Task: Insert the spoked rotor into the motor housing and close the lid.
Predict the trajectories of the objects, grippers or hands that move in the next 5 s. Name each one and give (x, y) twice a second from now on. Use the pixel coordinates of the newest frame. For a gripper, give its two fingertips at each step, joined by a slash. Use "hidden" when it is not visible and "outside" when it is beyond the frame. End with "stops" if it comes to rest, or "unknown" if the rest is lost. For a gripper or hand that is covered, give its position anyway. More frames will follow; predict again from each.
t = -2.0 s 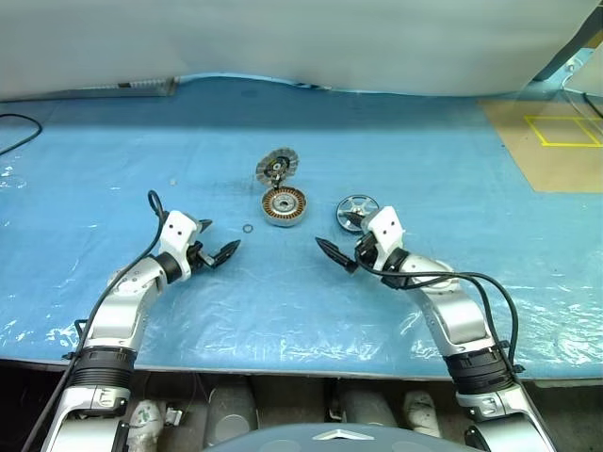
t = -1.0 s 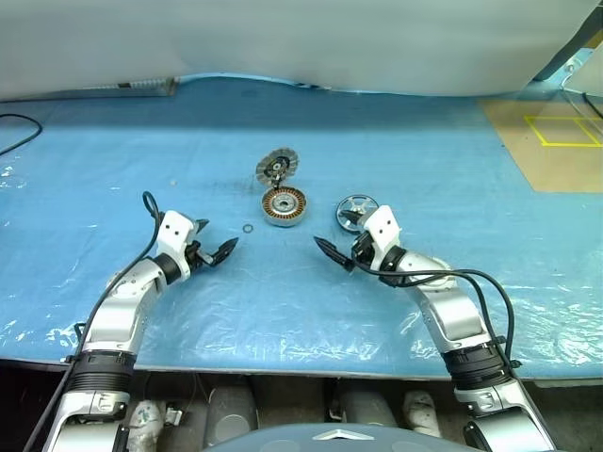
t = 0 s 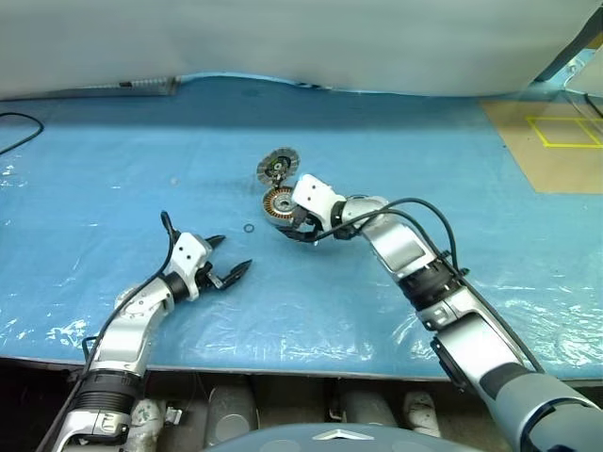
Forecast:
motor housing with copper coils: (284, 206) (284, 206) (284, 206) (291, 215) (302, 235) (304, 242) stops
round metal motor lid: (277, 166) (277, 166) (277, 166) (288, 177) (305, 196) (306, 200) stops
small ring washer: (249, 228) (249, 228) (249, 228) (249, 228) (249, 228) (249, 228) (249, 228) (250, 228) (252, 230) (247, 234) (285, 234)
left gripper: (226, 236)/(253, 260) (228, 234)/(256, 258) (229, 231)/(256, 255) (227, 231)/(256, 254) (229, 232)/(256, 255) (230, 233)/(257, 257) (227, 217)/(253, 239) (240, 209)/(261, 228) (251, 216)/(263, 230) (244, 229)/(251, 236) (282, 226)/(287, 238)
right gripper: (293, 207)/(276, 228) (288, 210)/(276, 233) (285, 207)/(281, 225) (293, 216)/(289, 232) (302, 237)/(293, 254) (302, 221)/(286, 254) (323, 222)/(300, 251) (338, 226)/(314, 251) (349, 236)/(325, 259) (353, 248)/(330, 272) (349, 249)/(326, 274)

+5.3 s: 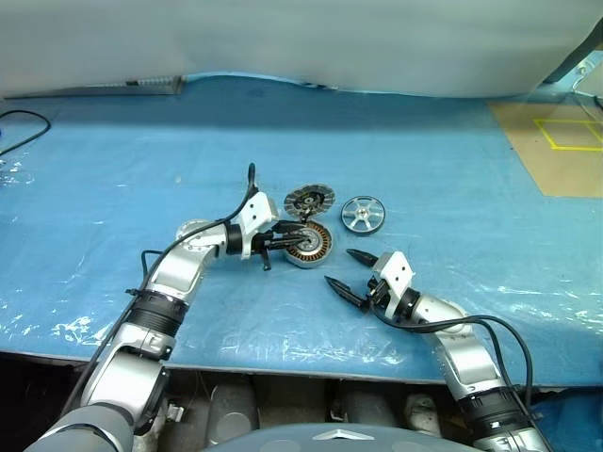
left gripper: (305, 225)/(309, 238) (311, 231)/(315, 242) (307, 215)/(323, 247) (295, 223)/(308, 249) (280, 238)/(288, 250) (271, 247)/(275, 250) (273, 250)/(277, 253) (275, 254)/(278, 257) (276, 256)/(280, 259) stops
right gripper: (346, 250)/(324, 276) (344, 250)/(323, 276) (344, 250)/(322, 276) (332, 241)/(316, 259) (316, 229)/(308, 238) (308, 226)/(305, 229) (307, 233)/(303, 236) stops

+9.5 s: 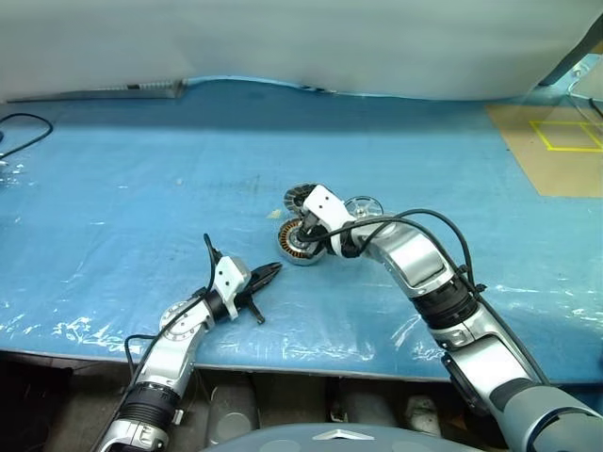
spoked rotor: (362, 216) (362, 216) (362, 216) (365, 229) (369, 243) (371, 254) stops
right gripper: (301, 234)/(298, 237) (326, 228)/(323, 232) (351, 211)/(347, 216) (360, 210)/(352, 219) (368, 209)/(357, 222) (378, 222)/(367, 240) (372, 238)/(362, 257) (370, 245)/(361, 264) (373, 241)/(356, 268) (375, 239)/(357, 265) (375, 243)/(360, 262)

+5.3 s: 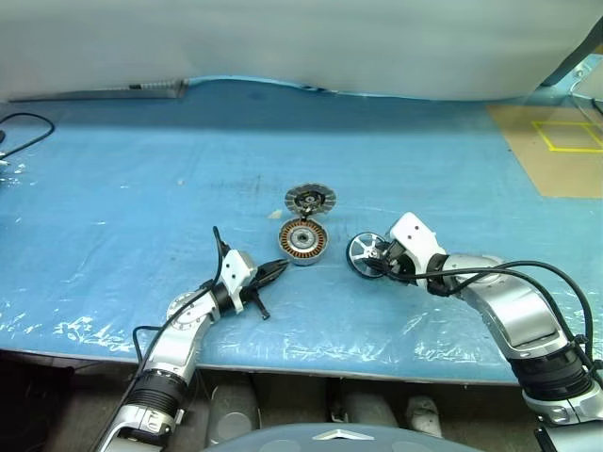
round metal motor lid: (309, 199) (309, 199) (309, 199) (309, 199) (309, 199) (308, 199) (304, 199) (302, 210) (297, 234) stops
spoked rotor: (369, 255) (353, 240) (319, 225) (303, 234) (302, 238) (302, 238) (298, 236) (298, 236) hidden hidden hidden
right gripper: (375, 246)/(363, 260) (358, 231)/(350, 246) (323, 215)/(317, 232) (309, 223)/(302, 243) (318, 223)/(306, 251) (331, 219)/(328, 225) (315, 182)/(312, 186) (285, 204)/(282, 209) (283, 224)/(278, 231) (290, 215)/(280, 229) (295, 215)/(282, 235)

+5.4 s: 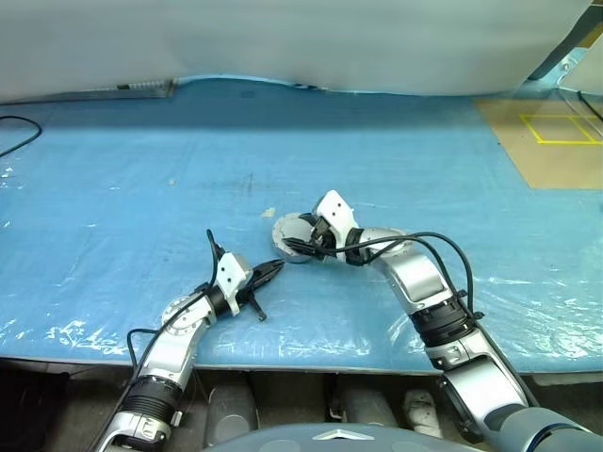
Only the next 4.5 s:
left gripper: (281, 259)/(285, 263) (281, 260)/(285, 263) (281, 258)/(285, 262) (280, 259)/(284, 262) (274, 251)/(277, 254) (260, 219)/(263, 221) (271, 225)/(273, 229) (276, 229)/(279, 233) (282, 224)/(285, 227) (284, 229)/(286, 232)
right gripper: (299, 216)/(283, 240) (293, 216)/(277, 241) (298, 216)/(283, 241) (298, 218)/(283, 244) (298, 216)/(283, 242) (297, 216)/(283, 242) (296, 217)/(282, 244) (297, 217)/(283, 243) (305, 212)/(281, 234) (325, 219)/(301, 224)

